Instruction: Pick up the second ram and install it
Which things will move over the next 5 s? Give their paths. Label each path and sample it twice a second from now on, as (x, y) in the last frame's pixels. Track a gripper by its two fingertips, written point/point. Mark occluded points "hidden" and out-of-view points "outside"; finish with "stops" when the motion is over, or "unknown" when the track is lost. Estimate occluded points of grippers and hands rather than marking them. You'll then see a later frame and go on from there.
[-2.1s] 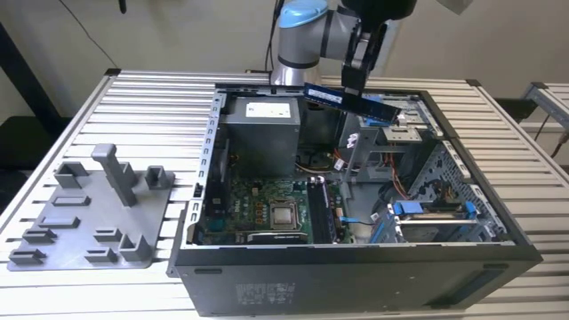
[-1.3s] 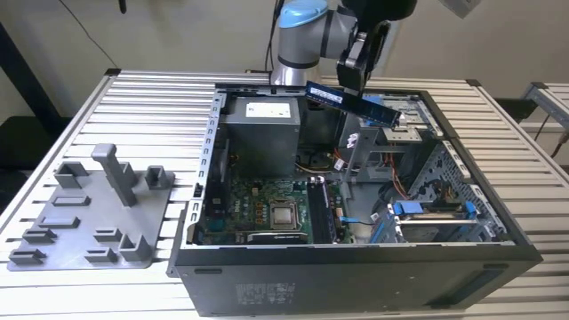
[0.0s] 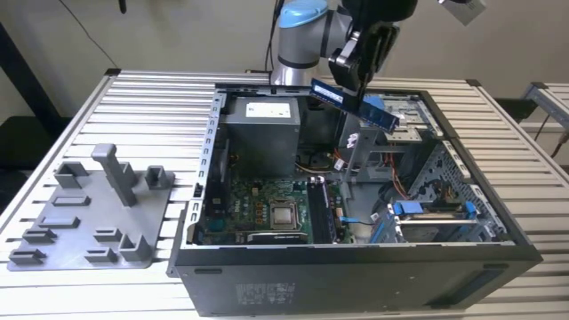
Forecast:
gripper: (352, 103)/(350, 104) (352, 104)/(351, 105) (352, 104)/(351, 105) (352, 104)/(351, 106) (353, 105)/(351, 106) (353, 106)/(351, 107) (353, 107)/(351, 108) (353, 110)/(351, 111) (353, 112)/(351, 113) stops

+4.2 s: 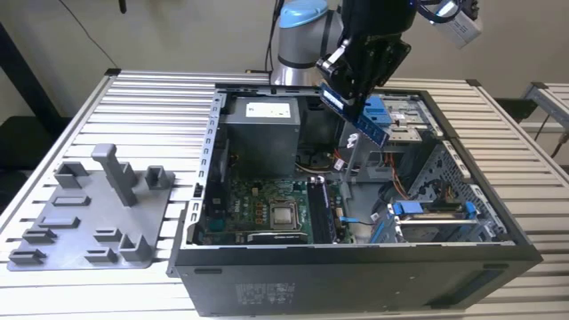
RAM stick: (353, 113) (353, 115) (352, 116) (352, 118) (352, 120) (351, 122) (351, 124) (351, 126) (351, 128) stops
gripper: (352, 113)/(351, 114) (352, 115)/(350, 116) (352, 117)/(350, 117) (352, 118)/(350, 119) (352, 120)/(350, 120) (352, 121)/(350, 122) (352, 123)/(349, 123) (352, 125)/(349, 125) (351, 126)/(349, 126) stops

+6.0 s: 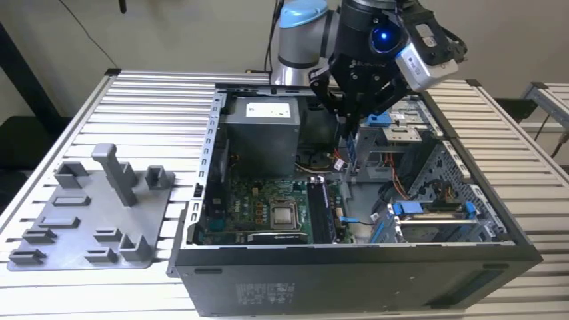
RAM stick: (349, 136) (347, 139) (346, 142) (345, 144) (345, 145) (344, 147) (344, 149) (343, 151) stops
gripper: (349, 133)/(346, 133) (346, 135)/(343, 135) (345, 138)/(342, 138) (345, 139)/(342, 139) (345, 140)/(342, 139) (344, 141)/(342, 141) (344, 143)/(341, 143) stops

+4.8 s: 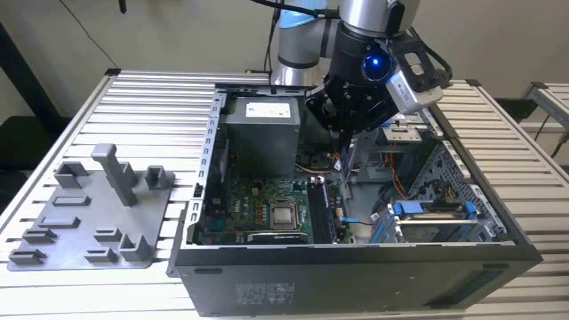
RAM stick: (342, 155) (342, 155) (342, 156) (342, 158) (342, 160) (341, 161) (341, 162) (341, 164) stops
gripper: (343, 147)/(340, 147) (342, 148)/(340, 148) (342, 149)/(340, 149) (341, 151)/(339, 151) (341, 153)/(339, 153) (341, 154)/(338, 154) (340, 155)/(338, 155) stops

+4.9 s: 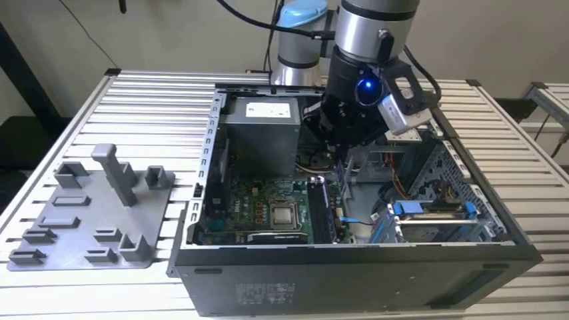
RAM stick: (340, 167) (339, 169) (338, 172) (338, 174) (335, 175) (333, 179) (331, 183) (329, 187) (327, 190) (326, 194) (325, 198)
gripper: (339, 159)/(337, 159) (339, 161)/(337, 161) (338, 163)/(336, 163) (337, 166)/(335, 166) (335, 167)/(333, 167) (333, 171)/(331, 171) (331, 175)/(329, 175) (329, 180)/(327, 180) (328, 185)/(326, 185) (328, 191)/(326, 191) (327, 196)/(325, 196)

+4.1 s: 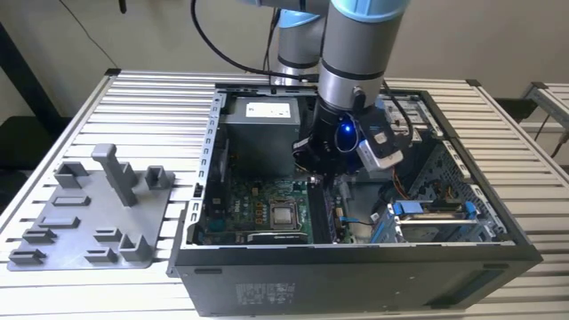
RAM stick: (327, 191) (326, 195) (325, 199) (324, 203) (322, 207) (321, 209) stops
gripper: (328, 186)/(326, 186) (328, 192)/(326, 192) (327, 197)/(325, 197) (324, 200)/(322, 200) (323, 203)/(321, 203) (322, 204)/(320, 204) stops

